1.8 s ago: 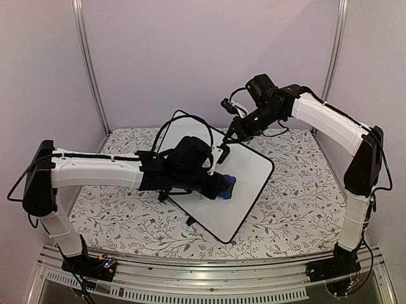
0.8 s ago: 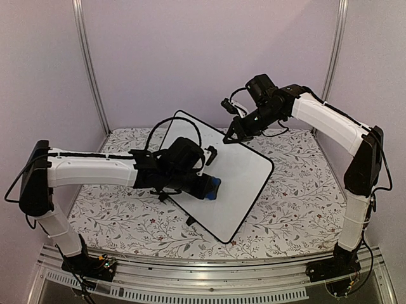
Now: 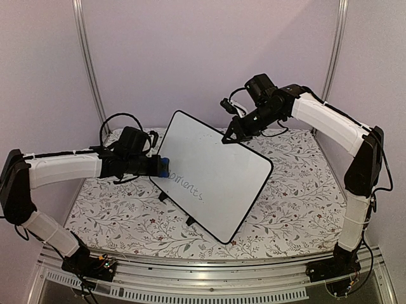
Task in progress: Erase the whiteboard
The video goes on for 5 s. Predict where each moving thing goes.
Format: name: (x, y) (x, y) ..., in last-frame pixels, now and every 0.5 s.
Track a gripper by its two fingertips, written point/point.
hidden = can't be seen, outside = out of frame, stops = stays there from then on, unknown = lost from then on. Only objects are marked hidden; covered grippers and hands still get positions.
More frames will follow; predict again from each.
blue eraser: (163, 167) (160, 186) (159, 182) (164, 167) (164, 173) (163, 176) (160, 169) (161, 166) (169, 169) (176, 171) (172, 171)
robot's left gripper: (160, 166)/(163, 166) (158, 184)/(160, 184) (156, 184)/(158, 183) (163, 161)/(165, 161) (162, 178)/(164, 178) (161, 166)/(163, 166) (156, 164)/(158, 164) (160, 165)/(162, 165) (168, 168)/(169, 169) (175, 171)/(176, 171) (176, 171)/(178, 171)

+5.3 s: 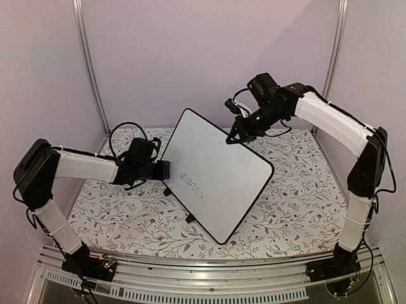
blue eraser: (165, 170) (165, 171) (169, 173) (162, 170) (161, 168) (165, 166) (164, 162) (163, 169) (170, 171) (178, 174) (185, 177)
robot's left gripper: (162, 169)/(164, 169) (163, 169)/(164, 169) (171, 173)/(172, 173) (157, 169)/(159, 169) (160, 167)/(162, 167) (164, 164)/(165, 164) (161, 162)/(161, 162) (160, 169)/(160, 169) (167, 171)/(167, 171) (176, 172)/(176, 172) (182, 176)/(182, 176)

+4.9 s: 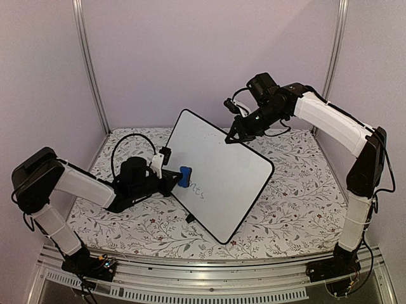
blue eraser: (185, 177) (189, 178) (186, 178) (185, 178) (185, 179) (186, 179) (186, 179) (187, 179) (185, 177) (173, 172) (164, 173)
robot's left gripper: (182, 176)/(182, 176) (186, 177)/(186, 177) (179, 175)/(181, 176) (176, 174)/(179, 176) (181, 176)/(186, 178) (181, 176)/(186, 178) (183, 178)/(188, 179) (185, 178)/(190, 179) (187, 178)/(188, 178) (171, 169)/(173, 170) (161, 172)/(164, 173)

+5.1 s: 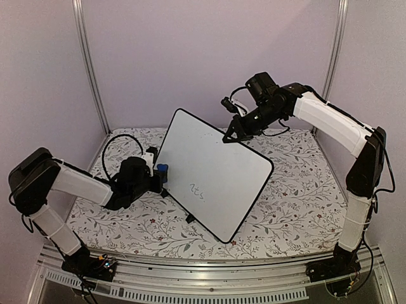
blue eraser: (162, 174) (168, 174) (174, 175) (183, 177) (191, 180) (196, 182) (182, 184) (185, 184) (195, 186) (205, 188) (212, 191)
robot's left gripper: (160, 172)/(162, 173) (165, 173)/(167, 174) (174, 174)/(176, 175) (182, 176)/(185, 177) (191, 179)/(193, 180) (195, 182)/(197, 183) (178, 183)/(180, 184) (185, 183)/(187, 184) (194, 186)/(197, 187) (203, 188)/(206, 189) (211, 191)/(214, 192)

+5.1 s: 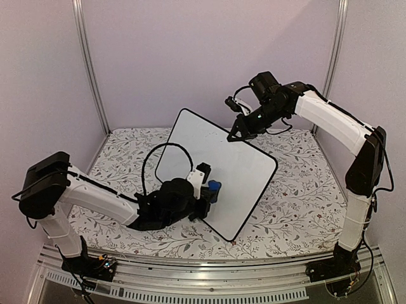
blue eraser: (213, 191) (198, 193) (200, 201) (213, 206) (194, 176) (146, 166) (129, 184) (126, 200) (127, 208) stops
robot's left gripper: (210, 190)/(213, 191) (186, 194)/(189, 195) (199, 201)/(201, 202) (213, 205)/(215, 207) (189, 171)/(191, 173) (142, 165)/(145, 165) (123, 184)/(132, 181) (121, 193)/(132, 188) (114, 192)/(131, 182) (104, 162)/(124, 150) (92, 146)/(115, 141)
robot's right gripper: (229, 140)/(230, 140) (229, 140)/(229, 140) (229, 140)/(229, 140) (227, 140)/(228, 139) (225, 140)/(228, 139) (219, 142)/(237, 136) (221, 133)/(240, 127) (228, 129)/(249, 123) (246, 136)/(269, 129) (283, 129)/(307, 127) (289, 131)/(313, 129)

